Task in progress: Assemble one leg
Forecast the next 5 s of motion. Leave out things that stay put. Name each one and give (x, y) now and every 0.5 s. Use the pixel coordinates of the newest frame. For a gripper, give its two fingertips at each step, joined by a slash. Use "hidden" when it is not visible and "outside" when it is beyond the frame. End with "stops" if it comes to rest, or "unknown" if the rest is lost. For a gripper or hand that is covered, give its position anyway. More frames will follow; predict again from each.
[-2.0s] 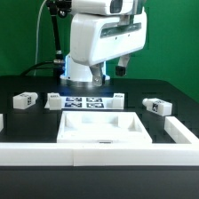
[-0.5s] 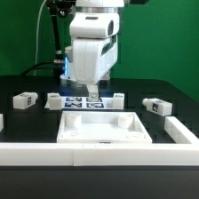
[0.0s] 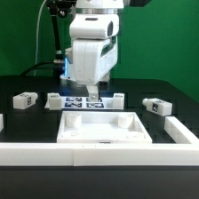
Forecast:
white square tabletop: (103, 131) (103, 131) (103, 131) (101, 131) (99, 131) (96, 129) (105, 129) (110, 129) (133, 129) (136, 131) (136, 131)
gripper: (95, 100)/(102, 91) (95, 111)/(98, 104) (99, 118)/(102, 110) (102, 126)/(103, 118) (102, 122)/(102, 122) (102, 122)/(102, 121) (108, 122)/(108, 121) (112, 122)/(111, 121) (128, 122)/(127, 121) (132, 124)/(129, 120) (133, 127)/(127, 118)

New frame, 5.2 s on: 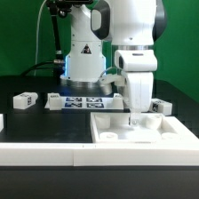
gripper: (133, 126)/(128, 118) (143, 98)/(141, 94) (143, 97)/(144, 93) (150, 98)/(166, 94) (151, 100)/(169, 96) (159, 100)/(176, 95) (157, 101)/(173, 95) (152, 104)/(169, 99) (153, 108)/(170, 103) (155, 109)/(166, 106) (157, 109)/(165, 106)

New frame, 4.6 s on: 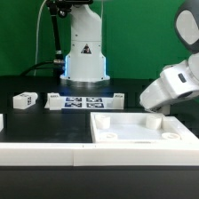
white table leg with tags: (156, 106) (155, 103) (152, 87) (151, 82) (152, 84) (154, 87) (155, 83) (156, 77) (157, 77) (158, 76) (160, 80)
gripper: (156, 109)/(166, 106) (157, 108)/(165, 106) (149, 78)/(158, 76) (149, 82)/(158, 80) (151, 80)/(160, 79) (151, 83)/(161, 82) (151, 76)/(161, 75) (151, 73)/(162, 72) (154, 70)/(166, 69) (150, 69)/(162, 69) (153, 71)/(166, 71)

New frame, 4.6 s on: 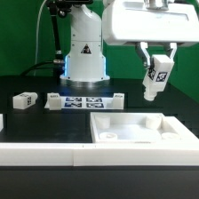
white table leg with tags: (158, 76) (160, 82) (161, 87) (163, 92) (168, 97) (171, 104) (172, 111) (173, 116) (172, 117) (169, 117) (169, 117)
gripper: (152, 68)/(165, 68) (152, 72)/(166, 71) (138, 79)/(152, 79) (157, 84)/(171, 83) (166, 87)/(180, 86) (165, 97)/(179, 96) (167, 101)/(181, 100) (167, 108)/(180, 106) (163, 110)/(180, 108) (156, 112)/(185, 109) (152, 100)/(182, 98)

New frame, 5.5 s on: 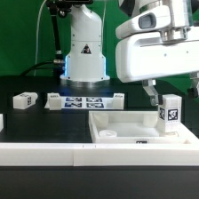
gripper: (161, 104)/(191, 99) (160, 106)/(190, 98) (156, 108)/(188, 102) (161, 108)/(181, 104) (161, 108)/(176, 105) (161, 108)/(178, 107) (163, 107)/(178, 108) (158, 107)/(183, 109) (149, 110)/(186, 108) (158, 113)/(188, 108) (158, 114)/(184, 108)

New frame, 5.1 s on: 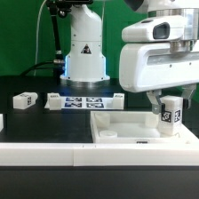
gripper: (161, 113)/(182, 109) (165, 112)/(178, 110) (162, 113)/(179, 112) (162, 113)/(178, 114) (160, 112)/(175, 114) (151, 112)/(189, 112) (155, 112)/(190, 110) (157, 113)/(187, 110) (165, 112)/(179, 111) (163, 112)/(180, 112) (163, 111)/(176, 114)

